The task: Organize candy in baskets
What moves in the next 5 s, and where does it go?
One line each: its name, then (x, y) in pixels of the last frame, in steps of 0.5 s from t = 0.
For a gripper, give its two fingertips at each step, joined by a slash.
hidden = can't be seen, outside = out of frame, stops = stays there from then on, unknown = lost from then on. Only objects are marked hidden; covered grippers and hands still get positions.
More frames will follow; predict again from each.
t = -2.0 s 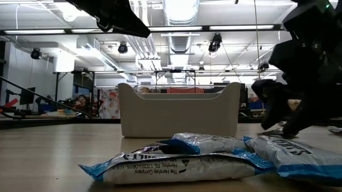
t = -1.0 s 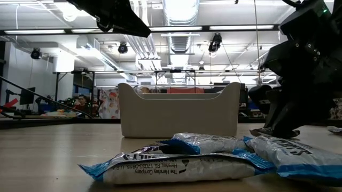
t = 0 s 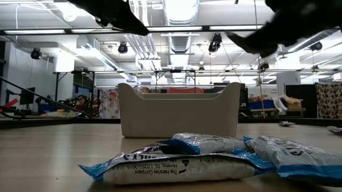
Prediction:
small brown candy bar: (242, 42) (206, 57) hidden hidden hidden hidden hidden hidden hidden hidden hidden
robot's left gripper: (145, 32)/(147, 32) (141, 38)/(143, 39) (129, 41)/(130, 42) (127, 45)/(128, 46) (126, 46)/(127, 47) (126, 47)/(127, 47) (126, 48)/(128, 47) (129, 56)/(131, 56) (138, 42)/(138, 40) (126, 7)/outside outside
robot's right gripper: (242, 44)/(241, 44) (206, 57)/(207, 57) (187, 78)/(188, 78) (181, 85)/(181, 85) (180, 85)/(184, 84) (204, 81)/(209, 81) (248, 83)/(254, 81) (251, 82)/(258, 80) (249, 75)/(255, 75) (270, 51)/(270, 56) (310, 3)/(296, 20)

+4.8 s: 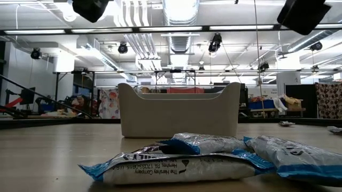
silver and blue candy bar: (177, 168) (177, 168) (177, 168) (176, 168) (173, 168) (171, 168) (166, 167) (160, 166) (156, 165) (156, 165) (160, 165)
silver and blue candy bar: (206, 145) (206, 145) (206, 145) (205, 144) (203, 144) (202, 144) (200, 144) (197, 144) stops
silver and blue candy bar: (297, 157) (297, 157) (297, 157) (295, 157) (292, 157) (289, 157) (285, 156) (280, 155) (276, 155) stops
small brown candy bar: (156, 151) (156, 151) (156, 151) (156, 151) (155, 151) (153, 151) (152, 151) (150, 151) (149, 150) (149, 150) (151, 148)
robot's left gripper: outside outside (95, 0)/outside (125, 42)/(101, 22) (89, 46)/(73, 37) (86, 120)/(85, 120) (131, 135)/(131, 135) (126, 133)/(126, 133) (120, 69)/(120, 69) (128, 97)/(98, 90) (131, 100)/(106, 91)
robot's right gripper: (294, 12)/(286, 26) (338, 27)/(312, 45) outside/(331, 82) outside/(320, 138) outside outside/(334, 127) (308, 137)/(280, 136) (305, 126)/(277, 127) (312, 117)/(283, 121) (308, 87)/(279, 97) (308, 86)/(279, 97)

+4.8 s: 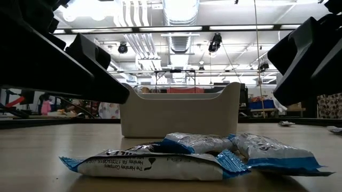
silver and blue candy bar: (156, 165) (166, 163) (175, 162) (183, 156) (182, 138) (178, 92) (171, 31) (165, 71) (160, 85) hidden hidden
silver and blue candy bar: (196, 144) (199, 144) (202, 144) (204, 143) hidden hidden (203, 144) stops
small brown candy bar: (149, 150) (155, 145) (162, 140) (166, 138) (155, 145) (148, 150) stops
robot's left gripper: (128, 97)/(99, 89) (137, 117)/(116, 115) (136, 156)/(118, 172) (135, 164)/(126, 172) (132, 163)/(132, 163) (140, 117)/(140, 117) (142, 37)/(142, 36) (148, 69)/(148, 69) (149, 72)/(151, 74) (145, 56)/(145, 57) (128, 47)/(128, 45)
robot's right gripper: (308, 87)/(279, 97) (308, 87)/(280, 97) (308, 87)/(280, 97) (308, 86)/(279, 96) (308, 85)/(279, 96) (307, 83)/(279, 94) outside/(271, 23) outside (238, 4)/(239, 12) (281, 76)/(284, 78) (332, 80)/(337, 81)

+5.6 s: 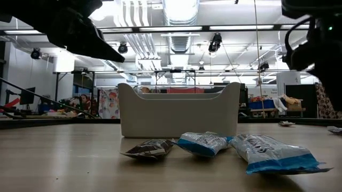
small brown and silver candy bar: (337, 130) (332, 128) (320, 121) (283, 99) (222, 67) hidden hidden hidden hidden hidden hidden
robot's left gripper: (123, 59)/(123, 59) (123, 59)/(123, 59) (123, 59)/(123, 59) (124, 58)/(123, 58) (124, 58)/(124, 58) (125, 56)/(125, 56) (124, 55)/(125, 55) (125, 53)/(126, 53) (126, 52)/(127, 51) (127, 49)/(128, 48) (127, 48)/(129, 48)
robot's right gripper: outside (340, 137)/outside (328, 135)/(332, 135) (283, 102)/(285, 102) (223, 63)/(223, 63) (188, 71)/(189, 71) (185, 93)/(189, 93) (212, 78)/(219, 78) (258, 66)/(265, 71) (341, 47)/(333, 57) outside

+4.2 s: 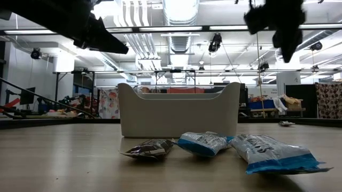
red candy bar: hidden hidden hidden hidden hidden hidden (339, 96) (280, 65) (222, 45) (205, 61) (197, 74)
robot's right gripper: (285, 55)/(286, 62) outside outside outside outside outside outside (253, 43)/(253, 44) (209, 32)/(210, 32) (202, 63)/(203, 63) (198, 68)/(202, 67)

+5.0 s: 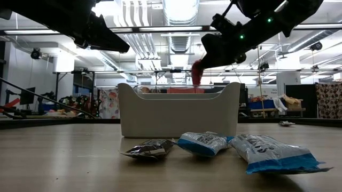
small brown candy bar: (149, 149) (149, 149) (149, 149) (149, 149) (149, 149) (149, 149) (149, 149) (149, 149) (149, 149) (153, 149) (158, 146)
robot's left gripper: (127, 48)/(129, 47) (128, 47)/(129, 46) (129, 44)/(131, 42) (130, 40)/(131, 38) (132, 4)/outside (137, 18)/(131, 12) (136, 57)/(130, 53) (148, 108)/(136, 125) (156, 133)/(149, 157) (154, 146)/(149, 166) (153, 159)/(153, 160)
robot's right gripper: (198, 68)/(202, 67) (198, 59)/(203, 60) (206, 75)/(211, 75) (206, 54)/(212, 56) outside/(241, 6) outside/(339, 22) outside outside outside outside/(335, 65) outside/(328, 62)

